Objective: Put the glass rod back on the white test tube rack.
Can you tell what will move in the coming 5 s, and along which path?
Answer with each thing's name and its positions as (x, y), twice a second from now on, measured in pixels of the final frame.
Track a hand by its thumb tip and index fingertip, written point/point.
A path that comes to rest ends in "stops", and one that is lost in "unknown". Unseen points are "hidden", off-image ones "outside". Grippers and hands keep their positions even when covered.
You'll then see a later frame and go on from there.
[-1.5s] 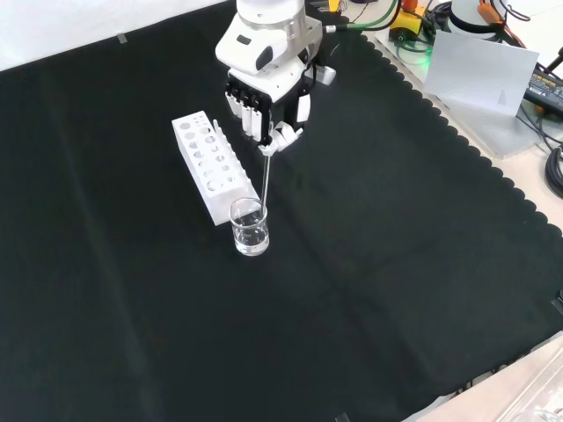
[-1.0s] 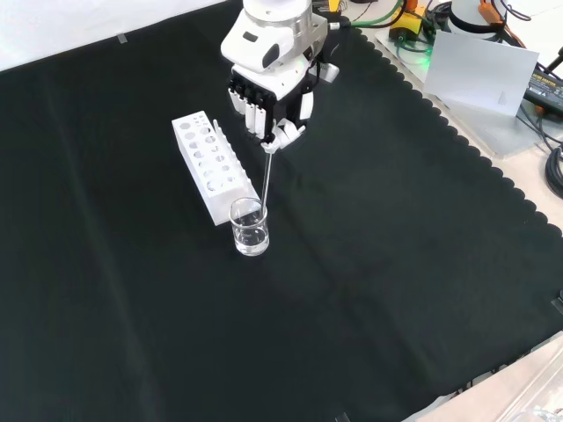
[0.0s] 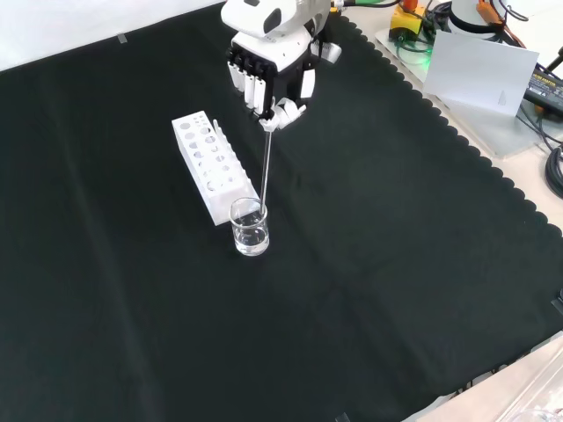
glass rod: (266, 164) (250, 137) (235, 110) (210, 78) (197, 58) (191, 48) (189, 34) (185, 27) (185, 34) (186, 45) (187, 54)
five-fingered robot hand: (274, 124)/(265, 127) (258, 94)/(249, 97) (243, 65)/(233, 67) (218, 36)/(208, 37) (204, 17)/(193, 17) (198, 6)/(188, 6) (195, 0)/(184, 0) (191, 0)/(180, 0) (190, 2)/(180, 2) (192, 8)/(181, 8) (192, 14)/(181, 14)

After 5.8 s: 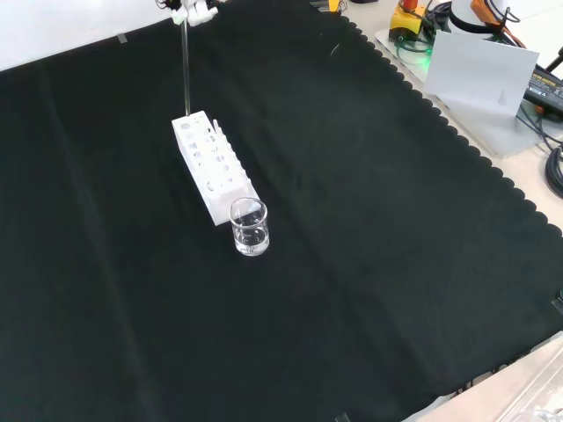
glass rod: (186, 58) (184, 63) (182, 67) (184, 71) (186, 79) (186, 88) (186, 93) (187, 101) (188, 108) (189, 114) (190, 114)
five-fingered robot hand: (190, 18)/(179, 18) (188, 24)/(177, 24) (187, 29)/(175, 29) (188, 32)/(176, 33) (190, 41)/(179, 42) (190, 51)/(178, 52) (189, 56)/(177, 57) (190, 66)/(179, 67) (191, 76)/(181, 78) (193, 85)/(181, 87) (195, 87)/(178, 90)

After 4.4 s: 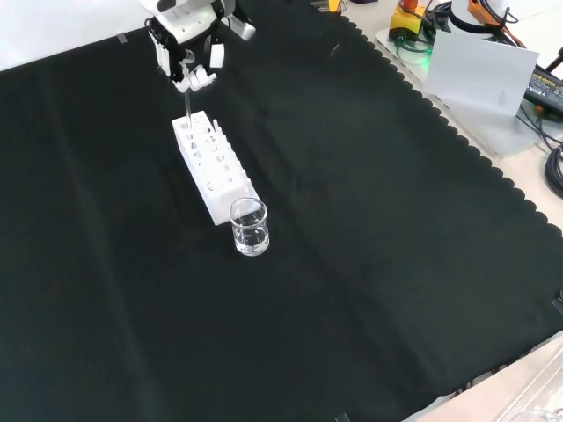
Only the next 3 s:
five-fingered robot hand: (193, 84)/(182, 86) (195, 86)/(178, 89) (197, 88)/(174, 92) (200, 90)/(171, 95) (200, 82)/(168, 87) (203, 67)/(169, 71) (206, 54)/(171, 56)

